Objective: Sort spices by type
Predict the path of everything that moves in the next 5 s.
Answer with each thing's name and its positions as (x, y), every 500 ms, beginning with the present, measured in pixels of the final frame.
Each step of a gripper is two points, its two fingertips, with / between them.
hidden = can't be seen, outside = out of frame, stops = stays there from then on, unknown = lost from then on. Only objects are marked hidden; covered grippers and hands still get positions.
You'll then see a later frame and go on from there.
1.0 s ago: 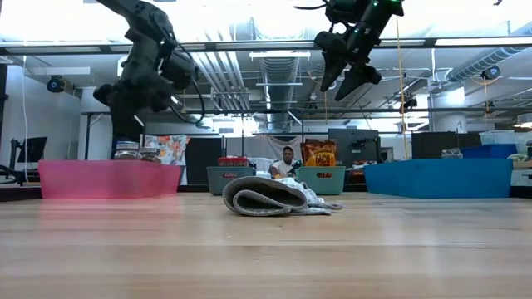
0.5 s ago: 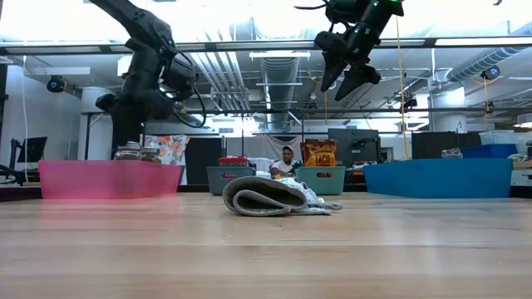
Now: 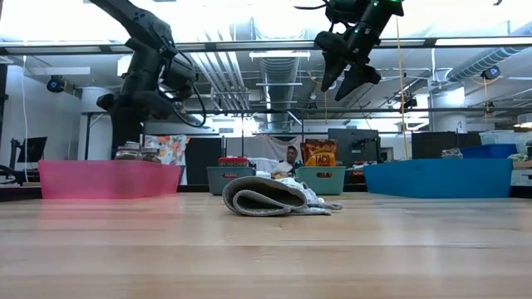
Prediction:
robot's left gripper: (119, 145)/(119, 145) (117, 145)/(117, 145) (140, 120)/(140, 120) outside outside outside outside (106, 7)/(106, 7) (109, 9)/(109, 9) (116, 13)/(116, 13) (136, 78)/(136, 78)
robot's right gripper: (324, 91)/(336, 100) (324, 92)/(336, 99) (324, 91)/(336, 100) (321, 56)/(324, 66) (363, 10)/(360, 24) (426, 9)/(411, 20) (441, 25)/(422, 36) (439, 61)/(420, 70) (437, 66)/(419, 82) stops

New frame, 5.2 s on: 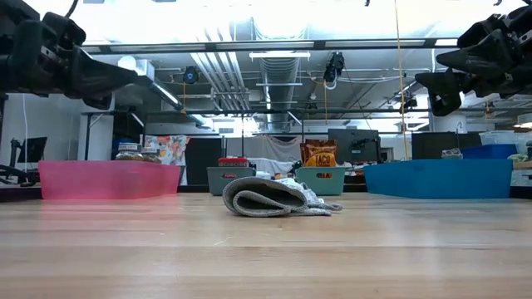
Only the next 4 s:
robot's right gripper: (436, 68)/(419, 84) (436, 67)/(419, 84) (436, 67)/(419, 84) (425, 74)/(412, 89) stops

